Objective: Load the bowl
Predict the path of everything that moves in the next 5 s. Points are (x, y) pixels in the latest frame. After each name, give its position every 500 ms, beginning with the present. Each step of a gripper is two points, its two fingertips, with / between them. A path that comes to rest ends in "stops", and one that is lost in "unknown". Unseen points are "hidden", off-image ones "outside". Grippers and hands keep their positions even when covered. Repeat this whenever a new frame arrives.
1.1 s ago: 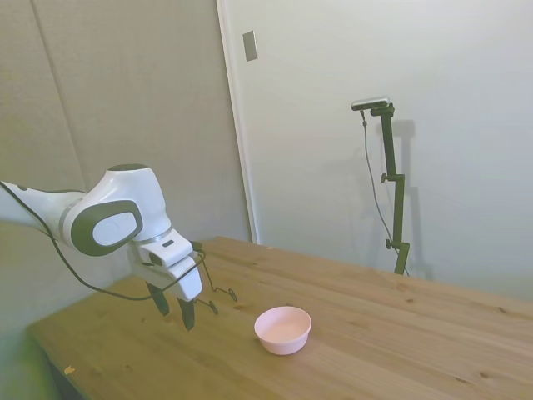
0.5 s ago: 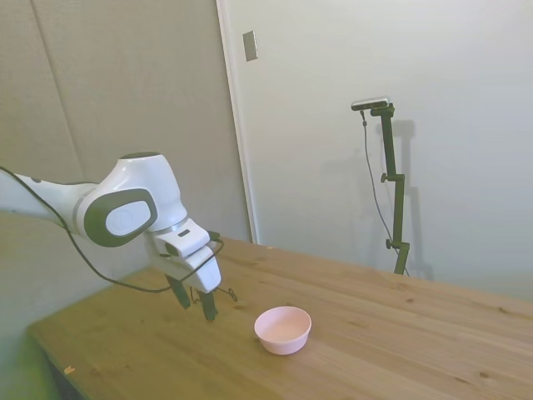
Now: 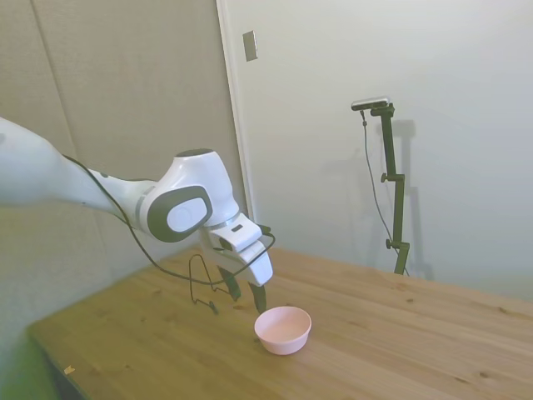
pink bowl: (283, 330) (283, 330) (283, 330) (283, 331) (285, 330) (280, 315) (241, 274) (225, 264) (216, 264) (214, 272) (212, 274)
robot gripper: (236, 301)/(261, 314) (260, 309)/(282, 324) (265, 321)/(285, 336) (270, 324)/(283, 335) (275, 326)/(279, 329) (265, 309)/(268, 311) (224, 264)/(226, 266) (206, 253)/(209, 255) (197, 252)/(200, 254) (196, 258)/(199, 260) (195, 260)/(197, 262)

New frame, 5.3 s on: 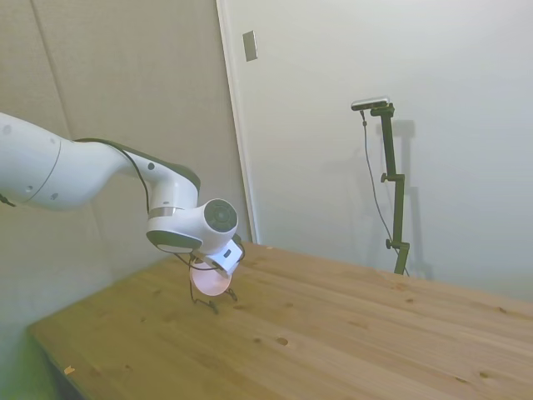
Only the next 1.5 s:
robot gripper: (194, 261)/(197, 263) (193, 264)/(196, 267) (189, 261)/(200, 270) (184, 253)/(203, 266)

